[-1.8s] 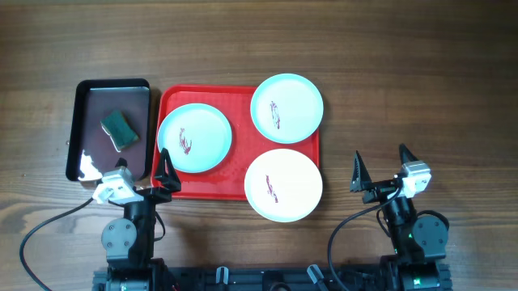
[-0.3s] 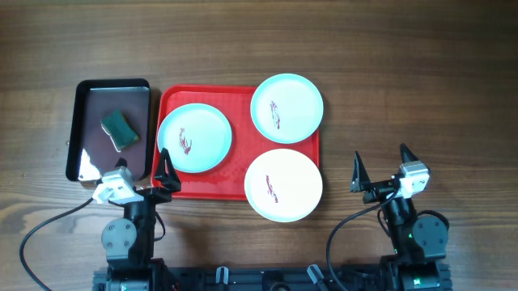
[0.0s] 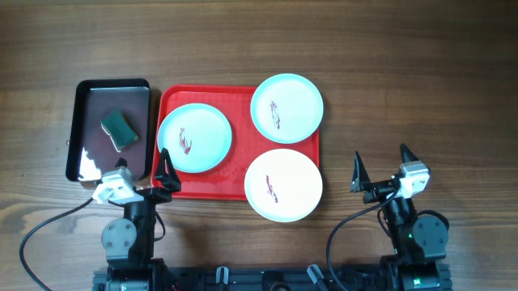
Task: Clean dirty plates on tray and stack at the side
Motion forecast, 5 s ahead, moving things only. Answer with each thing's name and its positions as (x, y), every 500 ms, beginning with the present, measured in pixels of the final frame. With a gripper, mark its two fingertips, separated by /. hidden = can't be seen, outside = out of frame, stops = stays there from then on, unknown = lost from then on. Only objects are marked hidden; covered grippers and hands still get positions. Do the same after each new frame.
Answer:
robot's left gripper: (125, 158)/(163, 150) (125, 158)/(163, 150) (113, 147)/(155, 137) (117, 137)/(161, 119) (141, 128)/(178, 111) (71, 146)/(103, 115) (65, 149)/(99, 116) (71, 150)/(104, 119) (74, 147)/(105, 117) (90, 146)/(114, 120) (116, 135)/(135, 120)
robot's right gripper: (357, 152)/(400, 144) (345, 157)/(385, 144) (343, 139)/(385, 121) (329, 108)/(365, 90) (305, 116)/(337, 103) (243, 111)/(257, 107) (224, 126)/(233, 123) (227, 120)/(233, 119) (227, 127)/(232, 126) (223, 129)/(224, 129) (221, 129)/(221, 129)

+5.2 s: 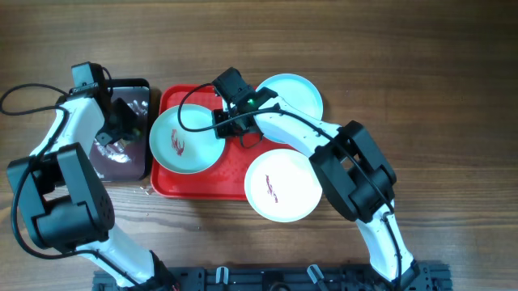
green and yellow sponge: (128, 134) (125, 133) (121, 133) (166, 130) (192, 145) (211, 136) (202, 134) (210, 145) (191, 149) (195, 149) (205, 149)
light blue plate: (187, 139) (192, 138) (197, 137) (197, 135) (198, 135) (201, 132) (199, 131) (198, 139) stops
robot's left gripper: (124, 131)/(127, 128) (128, 138)/(128, 138) (118, 126)/(118, 126) (173, 123)/(173, 123) (185, 143)/(185, 143) (212, 137)/(212, 137) (185, 135)/(185, 135) (221, 131)/(221, 131) (184, 141)/(184, 141) (209, 146)/(209, 146) (191, 136)/(191, 136)
robot's right gripper: (221, 130)/(221, 130) (234, 129)/(234, 129) (232, 126)/(233, 126) (231, 124)/(231, 124) (231, 124)/(232, 124) (234, 121)/(234, 121) (231, 124)/(232, 124) stops

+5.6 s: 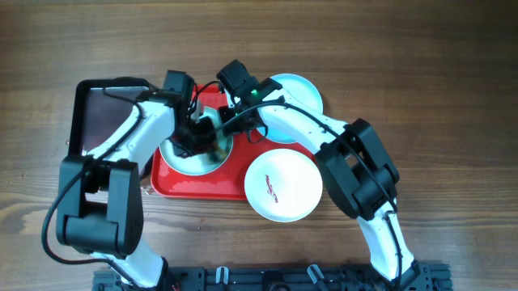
green and yellow sponge: (218, 148) (193, 134) (162, 113) (139, 104) (126, 106) (119, 108) (114, 108) stops
light blue plate: (196, 141) (197, 138) (196, 139) (199, 128) (202, 111) (199, 104) (199, 97) (202, 105) (204, 122) (228, 112) (325, 75)
robot's left gripper: (214, 148)/(214, 148) (188, 130)/(188, 130) (155, 92)/(155, 92) (137, 99)/(137, 99) (112, 103)/(112, 103) stops
robot's right gripper: (229, 127)/(230, 127) (231, 127)/(231, 127) (228, 130)/(233, 129) (229, 133)/(230, 133) (242, 94)/(242, 94) (220, 87)/(220, 87) (210, 80)/(210, 79) (213, 81)/(214, 81) (219, 112)/(219, 112) (240, 99)/(240, 99) (378, 76)/(378, 76)

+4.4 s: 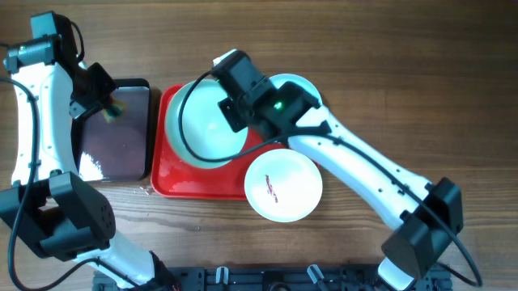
green and yellow sponge: (114, 108) (114, 108) (114, 108) (116, 108) (121, 106) (121, 106) (121, 106) (121, 106) (130, 109) (167, 123) (175, 133)
light blue plate: (206, 124) (313, 65) (370, 116) (371, 124) stops
white plate: (283, 185) (283, 185) (283, 185) (283, 185) (280, 183) (266, 173) (251, 164) (228, 150) (211, 142) (204, 145) (202, 140)
robot's left gripper: (108, 104)/(108, 104) (108, 104)/(108, 104) (108, 104)/(109, 104) (110, 103)/(110, 103) (116, 100)/(116, 100) (116, 100)/(116, 100) (116, 100)/(116, 100) (116, 100)/(116, 100) (120, 99)/(120, 99) (179, 124)/(179, 124) (194, 150)/(194, 150)
robot's right gripper: (238, 100)/(238, 100) (352, 69)/(352, 70) (401, 132)/(402, 132) (391, 145)/(401, 153) (331, 152)/(346, 153) (314, 181)/(323, 180) (316, 185)/(316, 185) (266, 138)/(266, 138) (246, 136)/(247, 136) (239, 141)/(239, 141) (239, 142)/(239, 142)

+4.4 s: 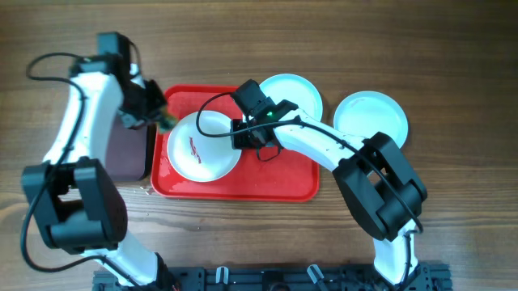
green and yellow sponge: (166, 121) (174, 131) (182, 140) (189, 150) (206, 148) (213, 147) (184, 148) (202, 145) (213, 151) (203, 142) (190, 121)
white plate: (204, 145) (203, 141) (201, 137) (200, 133) (199, 140) (199, 145) (196, 144) (196, 144) (196, 145) (195, 142) (196, 140)
robot's left gripper: (165, 117)/(165, 117) (193, 145)/(193, 145) (213, 173)/(213, 173) (183, 146)/(183, 146) (191, 128)/(191, 128) (214, 154)/(214, 154) (173, 152)/(173, 152) (196, 121)/(196, 121) (219, 155)/(219, 155) (175, 142)/(175, 142) (204, 125)/(204, 125)

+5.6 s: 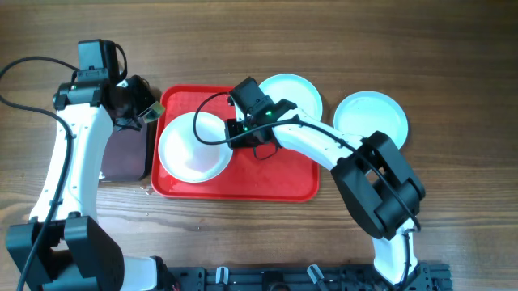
white plate: (195, 147) (200, 153) (217, 129) (232, 97) (232, 95) (232, 114) (268, 114) (327, 103) (378, 103) (372, 123) (370, 124)
robot's right gripper: (228, 140)/(233, 140) (229, 145)/(229, 145) (259, 106)/(260, 106) (263, 93)/(263, 93) (253, 83)/(253, 83) (253, 86)/(253, 86) (245, 113)/(245, 113) (331, 84)/(332, 84) (413, 121)/(413, 121) (401, 131)/(411, 140) (351, 88)/(370, 90)

